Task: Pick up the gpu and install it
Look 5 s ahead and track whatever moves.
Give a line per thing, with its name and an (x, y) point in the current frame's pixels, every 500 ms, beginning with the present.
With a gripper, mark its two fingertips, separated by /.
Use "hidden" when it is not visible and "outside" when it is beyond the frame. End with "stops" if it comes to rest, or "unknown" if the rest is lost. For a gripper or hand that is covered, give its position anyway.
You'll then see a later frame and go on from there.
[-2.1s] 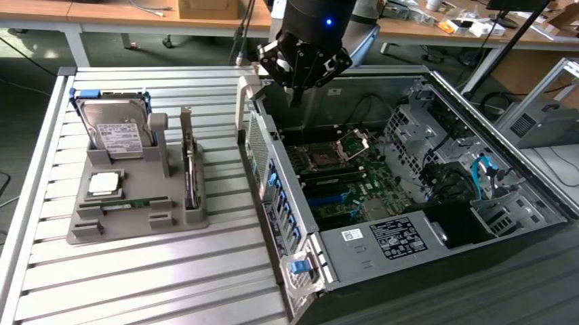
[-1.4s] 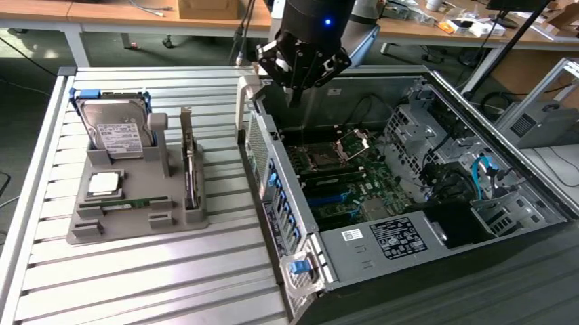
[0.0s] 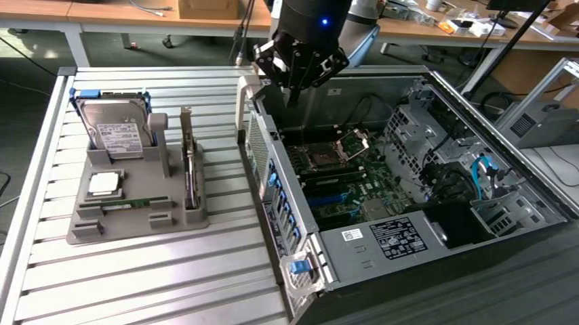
gripper: (290, 103)/(290, 103) (288, 103)/(288, 103) (287, 103)/(287, 103) (286, 103)/(286, 103) (285, 104)/(284, 104) (283, 104)/(283, 104) (281, 104)/(281, 104) (280, 104)/(280, 104) (279, 104)/(278, 104) (279, 106)/(279, 106) (281, 111)/(281, 111)

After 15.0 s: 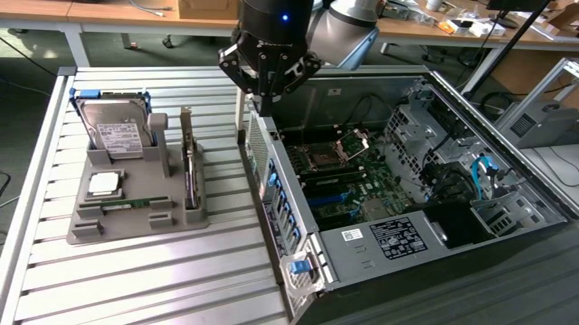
gripper: (264, 113)/(263, 113) (263, 113)/(263, 113) (262, 113)/(262, 113) (261, 113)/(261, 113) (260, 113)/(259, 113) (258, 113)/(258, 113) (256, 113)/(256, 113) stops

